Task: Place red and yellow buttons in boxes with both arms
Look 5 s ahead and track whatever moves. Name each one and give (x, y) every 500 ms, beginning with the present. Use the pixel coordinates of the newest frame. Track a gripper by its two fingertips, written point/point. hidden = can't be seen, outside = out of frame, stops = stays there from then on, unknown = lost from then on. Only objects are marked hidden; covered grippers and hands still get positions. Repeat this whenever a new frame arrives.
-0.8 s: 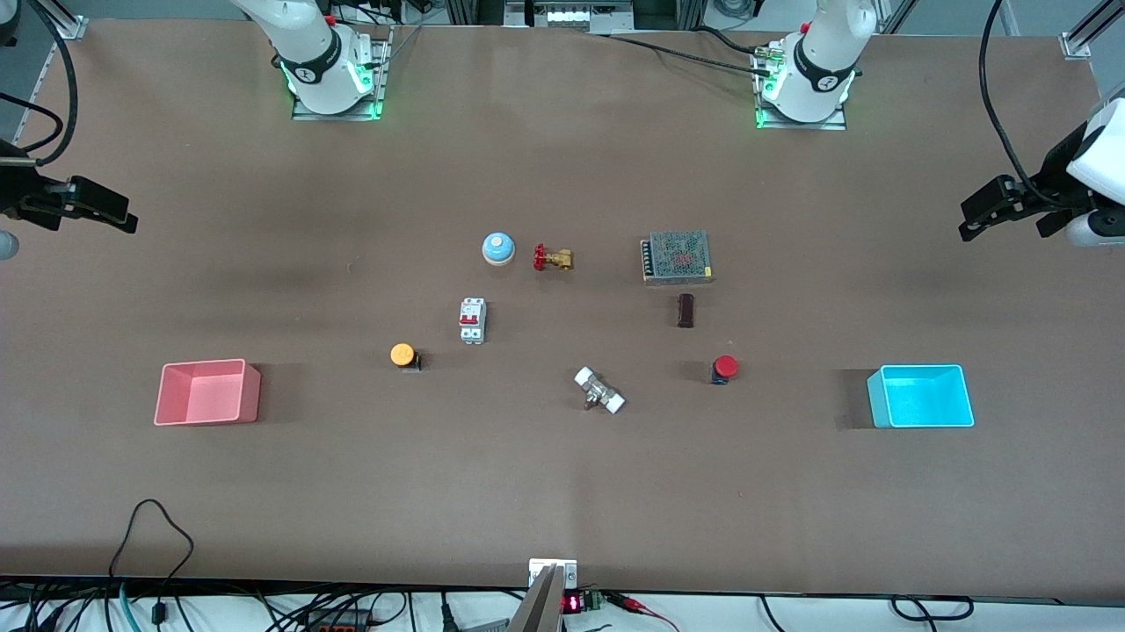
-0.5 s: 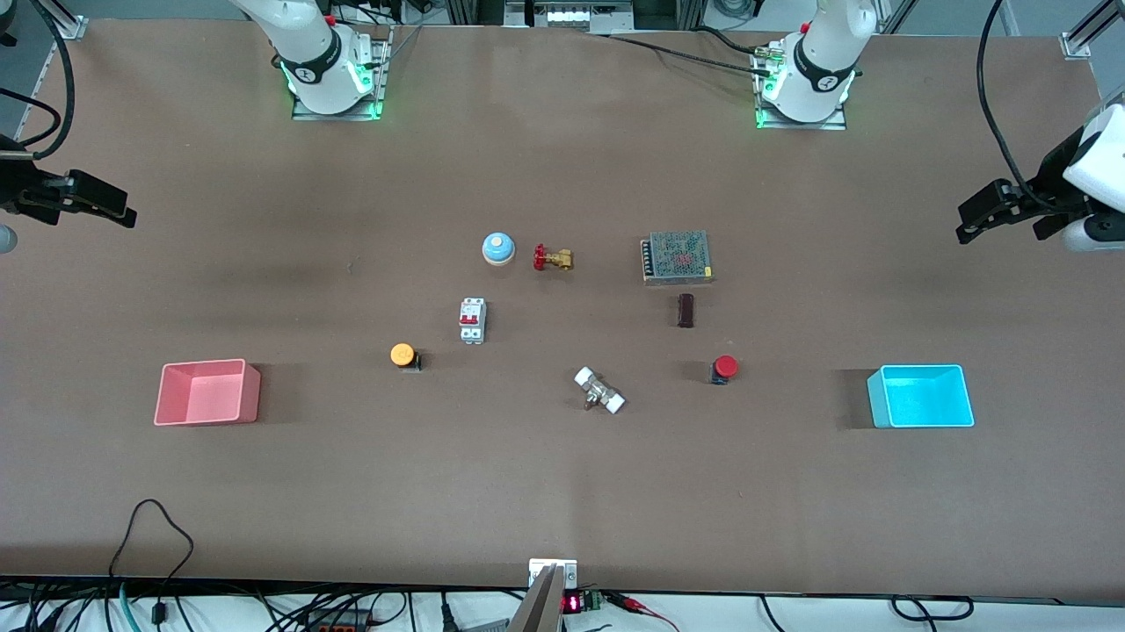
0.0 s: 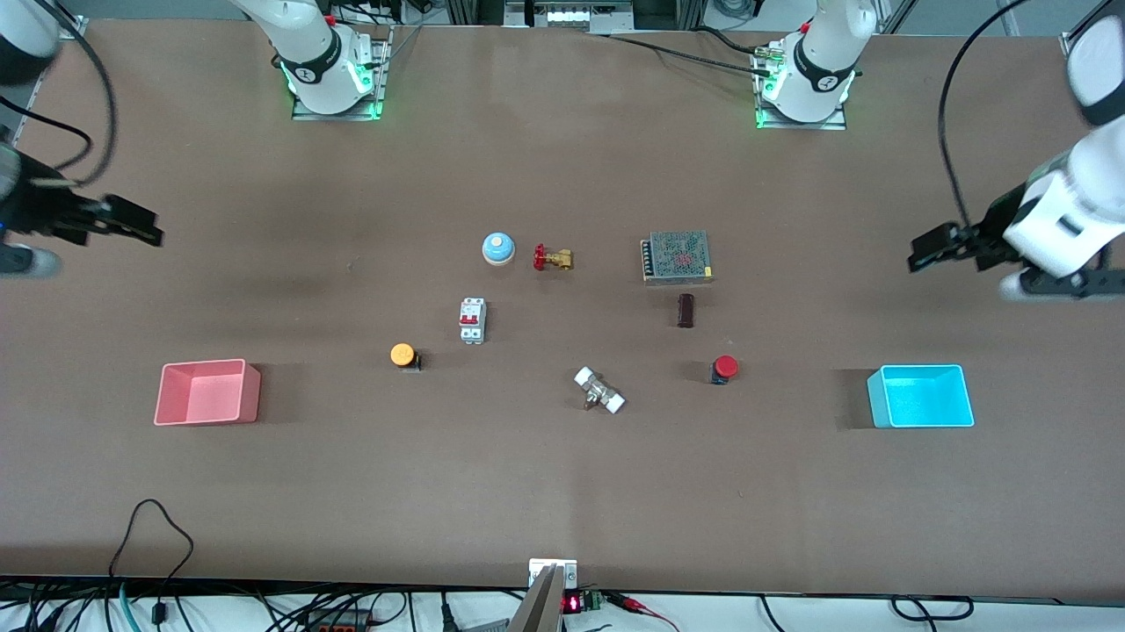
yellow button: (404, 356) (404, 356) (404, 356) (404, 356) (404, 356) (404, 356) (404, 356) (404, 359) (330, 370) (243, 382) (217, 387)
red button: (722, 369) (722, 369) (722, 369) (722, 369) (722, 369) (722, 369) (728, 374) (779, 383) (847, 385) (916, 386) (925, 390)
robot's left gripper: (911, 267)/(973, 267) (828, 328)/(883, 326) (768, 364)/(818, 359) (720, 375)/(767, 369) (703, 369)/(748, 364) (709, 368)/(736, 365) (716, 372)/(737, 369) (763, 384)/(784, 380) (845, 388)/(867, 385) (915, 385)/(937, 385) (925, 380)/(947, 382)
robot's right gripper: (91, 241)/(158, 241) (205, 314)/(265, 308) (329, 355)/(382, 349) (373, 359)/(422, 354) (374, 359)/(423, 355) (376, 358)/(423, 355) (384, 358)/(418, 355) (392, 362)/(411, 360) (346, 385)/(367, 385) (229, 384)/(251, 385) (184, 381)/(206, 381)

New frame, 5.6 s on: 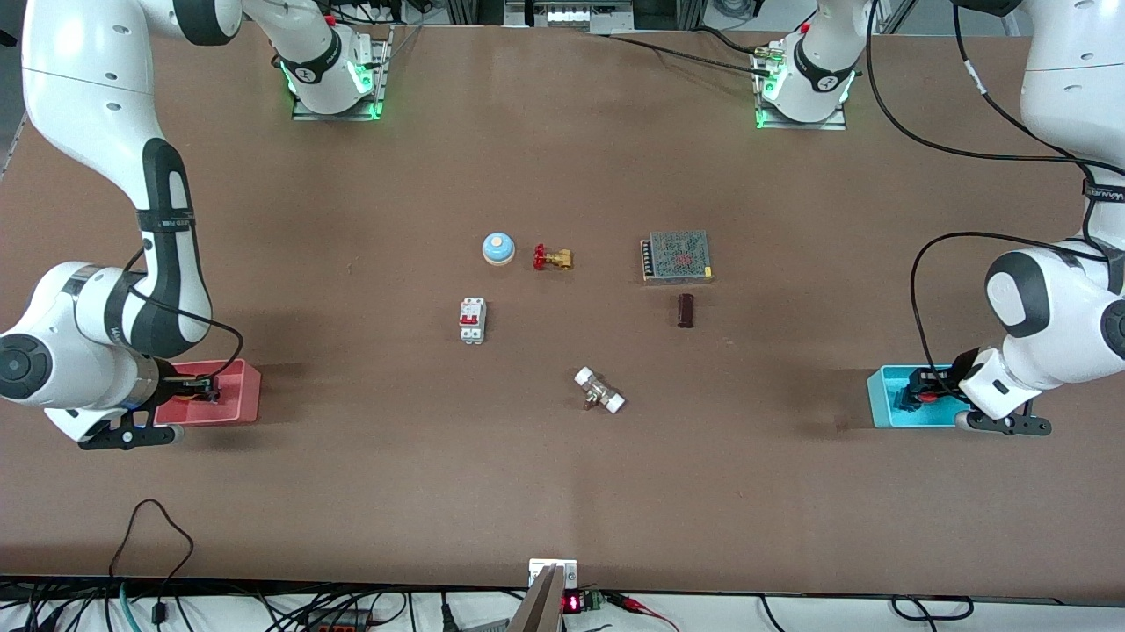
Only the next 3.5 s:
robot's left gripper: (910, 392)/(932, 394) (905, 401)/(948, 404) (881, 401)/(928, 400) (894, 366)/(949, 363) (930, 303)/(993, 305) (950, 274)/(1018, 277) (951, 256)/(1019, 258) (947, 249)/(1016, 251)
robot's right gripper: (189, 391)/(210, 390) (196, 395)/(217, 394) (201, 397)/(222, 396) (175, 404)/(226, 401) (121, 384)/(182, 381) (95, 291)/(161, 285) (55, 255)/(123, 250) (65, 239)/(135, 237)

